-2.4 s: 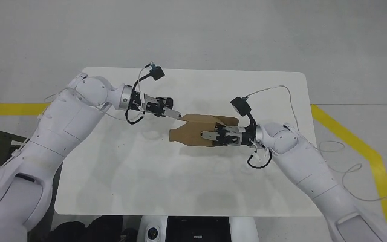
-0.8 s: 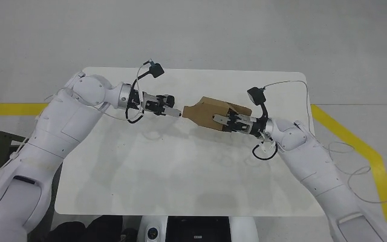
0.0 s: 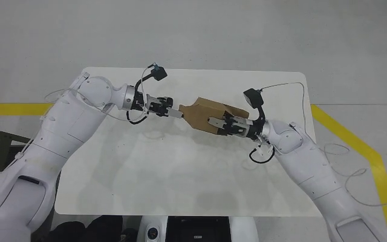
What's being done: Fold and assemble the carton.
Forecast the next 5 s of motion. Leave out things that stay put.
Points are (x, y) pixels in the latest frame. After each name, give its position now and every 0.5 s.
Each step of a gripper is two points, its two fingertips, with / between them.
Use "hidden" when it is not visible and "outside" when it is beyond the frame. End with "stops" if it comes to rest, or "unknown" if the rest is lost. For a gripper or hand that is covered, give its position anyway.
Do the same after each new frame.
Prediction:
brown cardboard carton: (212, 116) (209, 119) (207, 121) (207, 121) (207, 121) (208, 121) (208, 121) (209, 120) (203, 123) (196, 127) (194, 127)
robot's left gripper: (172, 106)/(183, 116) (174, 107)/(185, 116) (178, 110)/(187, 119) (183, 113)/(192, 122) (185, 113)/(193, 122) (186, 114)/(194, 122) (183, 113)/(191, 121) (181, 111)/(189, 118) (168, 96)/(176, 110) (158, 93)/(169, 112) (154, 96)/(166, 116)
robot's right gripper: (207, 119)/(207, 119) (202, 126)/(202, 125) (201, 126)/(201, 126) (200, 125)/(200, 125) (200, 125)/(200, 124) (200, 124)/(200, 124) (201, 123)/(201, 122) (202, 123)/(201, 123) (194, 128)/(194, 127) (185, 128)/(186, 128) (190, 131)/(194, 124)

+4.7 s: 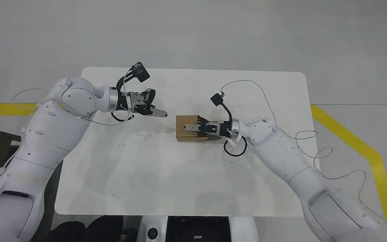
robot's left gripper: (155, 96)/(167, 116) (154, 96)/(166, 116) (159, 100)/(172, 124) (167, 100)/(177, 131) (170, 101)/(178, 134) (164, 104)/(171, 137) (175, 108)/(182, 142) (184, 110)/(189, 144) (183, 107)/(189, 140) (185, 108)/(190, 141) (185, 109)/(190, 142)
robot's right gripper: (185, 127)/(188, 125) (193, 132)/(197, 121) (199, 138)/(205, 121) (209, 123)/(209, 122) (209, 122)/(209, 122) (211, 136)/(211, 136) (212, 133)/(212, 133) (205, 133)/(205, 133) (209, 137)/(210, 137) (203, 145)/(203, 145) (199, 135)/(199, 135)

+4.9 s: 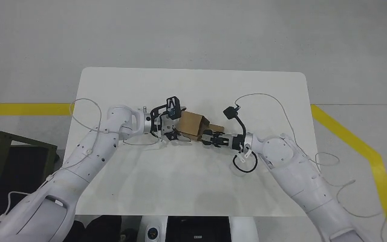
robot's right gripper: (201, 136)/(201, 136) (194, 132)/(194, 132) (200, 132)/(201, 132) (212, 128)/(212, 128) (201, 131)/(201, 131) (195, 129)/(195, 129) (196, 130)/(196, 130) (214, 131)/(216, 131) (222, 133)/(226, 135) (211, 133)/(217, 135) (199, 134)/(204, 133)

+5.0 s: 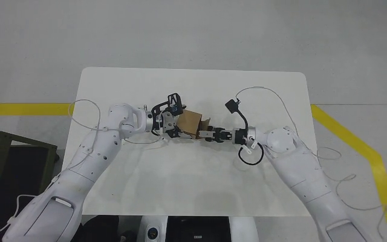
robot's left gripper: (185, 107)/(191, 139) (184, 109)/(190, 141) (183, 110)/(189, 141) (184, 111)/(190, 143) (183, 111)/(189, 143) (183, 111)/(189, 143) (184, 111)/(190, 143) (183, 112)/(189, 144) (183, 112)/(189, 144) (184, 112)/(189, 144) (177, 108)/(184, 138)
robot's right gripper: (199, 134)/(204, 133) (197, 130)/(200, 130) (198, 128)/(201, 128) (199, 127)/(203, 127) (200, 128)/(204, 128) (197, 127)/(202, 126) (193, 129)/(198, 127) (197, 132)/(201, 130) (201, 135)/(201, 135) (197, 133)/(197, 133) (205, 131)/(206, 129)

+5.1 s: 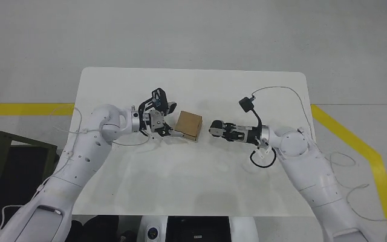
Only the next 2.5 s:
robot's left gripper: (175, 106)/(183, 137) (145, 82)/(158, 112) (123, 66)/(142, 92) (113, 57)/(134, 83) stops
robot's right gripper: (209, 131)/(210, 128) (243, 130)/(247, 108) (266, 113)/(290, 85) (269, 108)/(298, 81) stops

